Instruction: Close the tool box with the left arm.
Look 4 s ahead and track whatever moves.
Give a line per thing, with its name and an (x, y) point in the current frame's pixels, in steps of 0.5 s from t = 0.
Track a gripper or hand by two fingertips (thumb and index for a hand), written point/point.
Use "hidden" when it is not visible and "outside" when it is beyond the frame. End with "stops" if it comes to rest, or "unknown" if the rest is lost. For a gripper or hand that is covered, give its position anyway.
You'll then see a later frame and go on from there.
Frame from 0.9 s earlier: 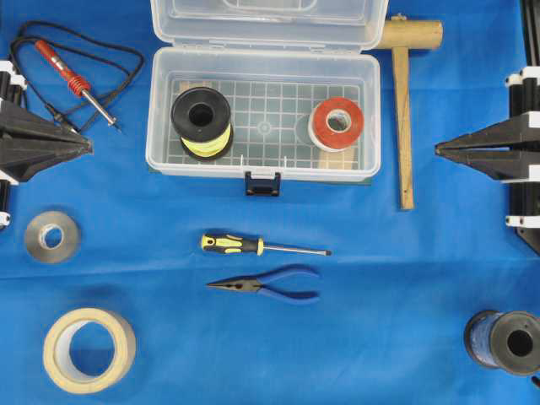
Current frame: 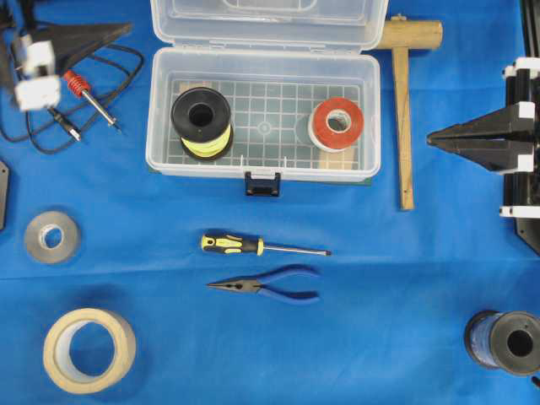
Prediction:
clear plastic tool box lid: (269, 19) (269, 19) (269, 19) (269, 19) (269, 20) (271, 30) (270, 47) (268, 69) (266, 91)
left gripper: (132, 25)/(132, 30) outside outside outside outside (123, 122)/(132, 125) (114, 121)/(120, 135) (98, 118)/(100, 153) (83, 115)/(81, 170)
right gripper: (427, 137)/(427, 141) (419, 140)/(419, 145) (413, 142)/(413, 147) (413, 138)/(413, 143) stops
human hand: outside outside (105, 379)/(86, 359) (101, 392)/(82, 402) outside outside outside outside outside

